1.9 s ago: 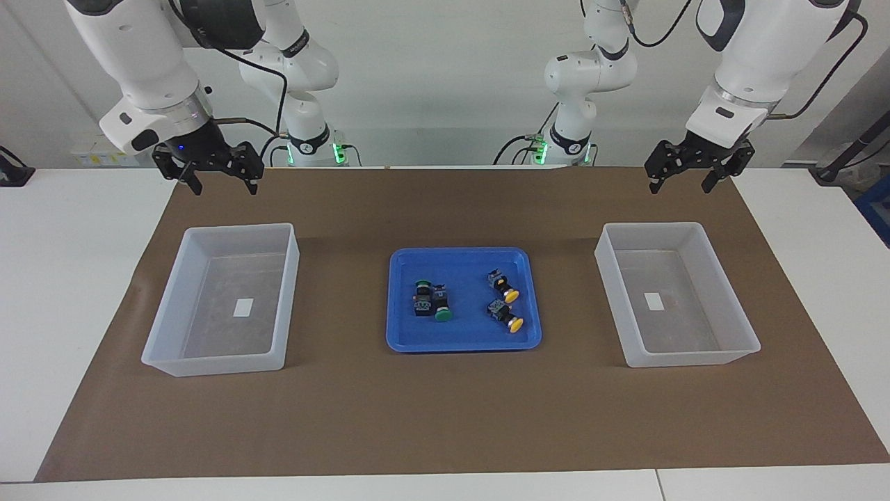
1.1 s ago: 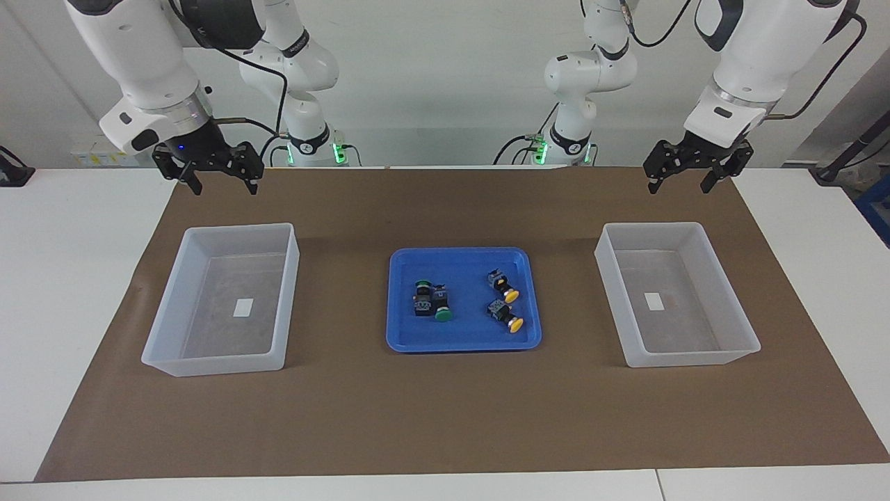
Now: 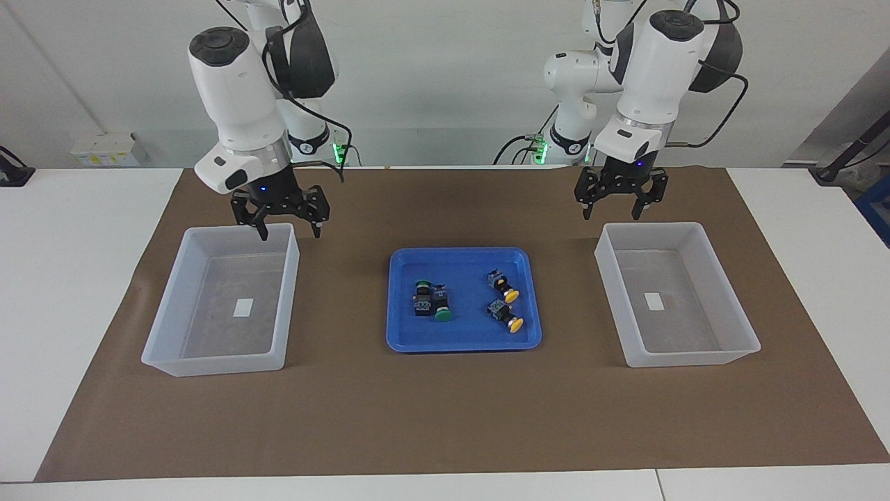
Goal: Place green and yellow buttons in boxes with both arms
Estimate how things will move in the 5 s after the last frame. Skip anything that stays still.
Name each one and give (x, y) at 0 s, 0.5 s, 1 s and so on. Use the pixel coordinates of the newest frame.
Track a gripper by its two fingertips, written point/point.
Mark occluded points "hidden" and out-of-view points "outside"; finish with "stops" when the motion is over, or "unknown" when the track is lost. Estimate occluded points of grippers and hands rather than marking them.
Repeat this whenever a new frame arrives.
green push button: (423, 298) (423, 298) (423, 298) (423, 298) (423, 298) (423, 298) (422, 298) (421, 299) (394, 291) (311, 288) (247, 292)
yellow push button: (503, 287) (503, 287) (503, 287) (503, 287) (503, 287) (503, 287) (503, 287) (502, 288) (513, 291) (546, 285) (578, 273)
robot's left gripper: (589, 217)/(634, 217) (541, 256)/(579, 252) (527, 268)/(560, 259) (511, 265)/(542, 254) (485, 281)/(513, 268) (480, 290)/(507, 278) (485, 292)/(503, 282) (489, 291)/(499, 286) (497, 293)/(507, 288) (534, 285)/(546, 279) (567, 266)/(580, 263)
robot's right gripper: (265, 237)/(314, 235) (320, 277)/(365, 274) (370, 300)/(406, 297) (396, 307)/(431, 303) (403, 310)/(436, 306) (407, 311)/(432, 308) (406, 311)/(431, 308) (410, 310)/(427, 309) (393, 303)/(411, 303) (302, 295)/(321, 295) (225, 300)/(245, 298)

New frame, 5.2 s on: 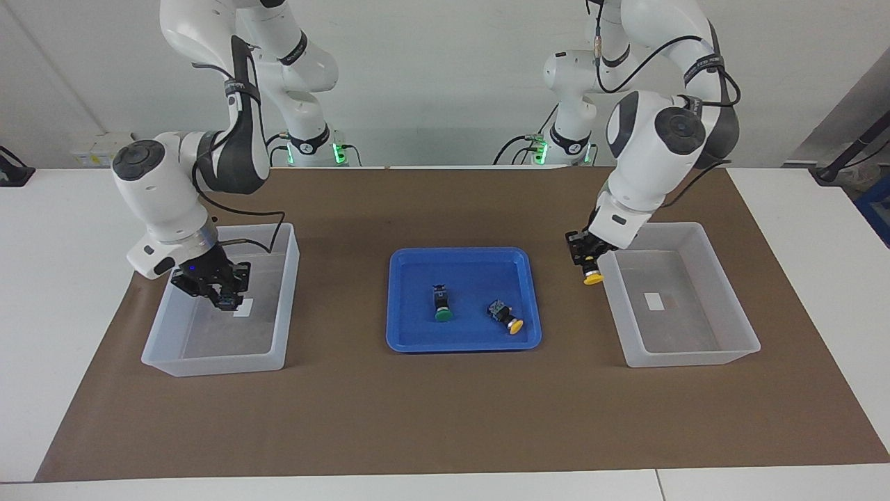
green push button: (441, 303) (441, 303) (441, 303) (441, 303) (441, 303) (441, 303) (441, 303) (441, 303) (436, 305) (425, 308) (368, 307)
yellow push button: (588, 269) (623, 257) (665, 266) (671, 283) (662, 296) (648, 306) stops
robot's left gripper: (582, 260)/(596, 258) (640, 242)/(655, 241) (651, 266)/(665, 266) (665, 280)/(679, 281) (654, 275)/(695, 278) (633, 276)/(674, 277) (590, 279)/(627, 274) (566, 288)/(597, 278) (547, 297)/(569, 287) (514, 309)/(535, 298) (495, 316)/(517, 306)
robot's right gripper: (218, 305)/(237, 303) (218, 318)/(237, 315) (215, 319)/(243, 315) (196, 315)/(240, 309) (241, 306)/(286, 303) (330, 304)/(373, 301) (394, 300)/(434, 296) (417, 306)/(455, 301) (429, 307)/(446, 305) (406, 311)/(419, 310) (322, 301)/(337, 302)

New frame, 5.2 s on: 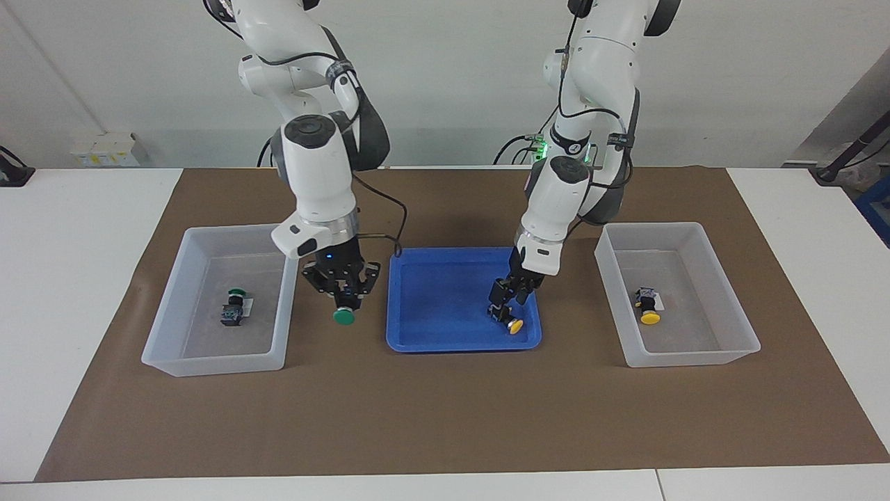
green push button: (345, 306) (246, 290) (238, 292) (243, 299) (242, 301) (239, 303) (240, 303) stops
yellow push button: (506, 316) (506, 316) (506, 316) (505, 317) (507, 317) (535, 302) (564, 282) (614, 279) (668, 282) (703, 285) (697, 292)
robot's left gripper: (494, 317)/(516, 306) (490, 320)/(509, 310) (492, 320)/(505, 313) (491, 320)/(503, 314) (493, 318)/(505, 311) (528, 299)/(541, 291) (566, 269)/(582, 262) (602, 273)/(619, 268) (652, 275)/(670, 273) (698, 280)/(717, 280) (690, 277)/(716, 278)
robot's right gripper: (297, 293)/(313, 294) (242, 287)/(257, 289) (233, 294)/(247, 295) (247, 301)/(260, 302) (240, 302)/(252, 303) (234, 302)/(247, 303) (239, 303)/(259, 304) (215, 296)/(256, 298) (207, 270)/(253, 272) (189, 228)/(239, 231) (192, 203)/(242, 206)

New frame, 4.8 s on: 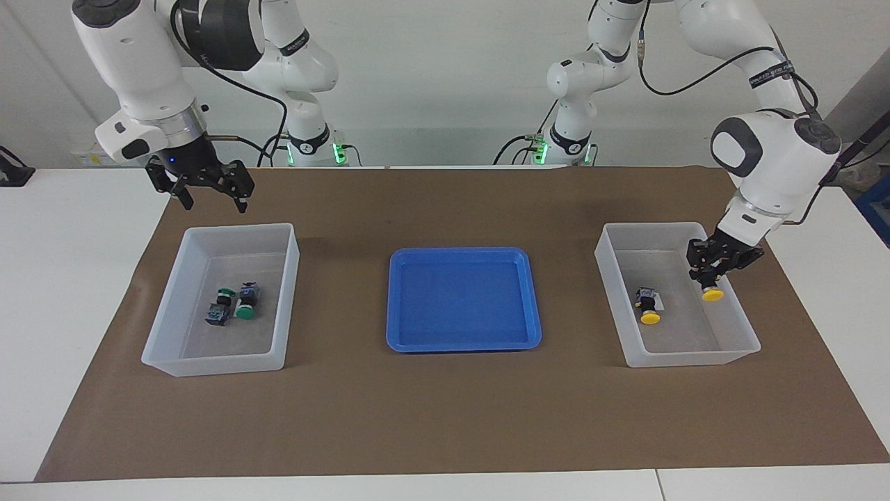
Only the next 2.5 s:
yellow push button: (709, 284) (684, 302) stops
robot's left gripper: (696, 278)/(716, 279) (688, 271)/(723, 273) (709, 248)/(756, 249) (672, 230)/(719, 230) (657, 200)/(705, 201) (650, 195)/(698, 195)
robot's right gripper: (190, 208)/(241, 211) (195, 202)/(244, 204) (193, 201)/(243, 203) (194, 200)/(244, 202) (189, 190)/(239, 192) (194, 190)/(244, 191)

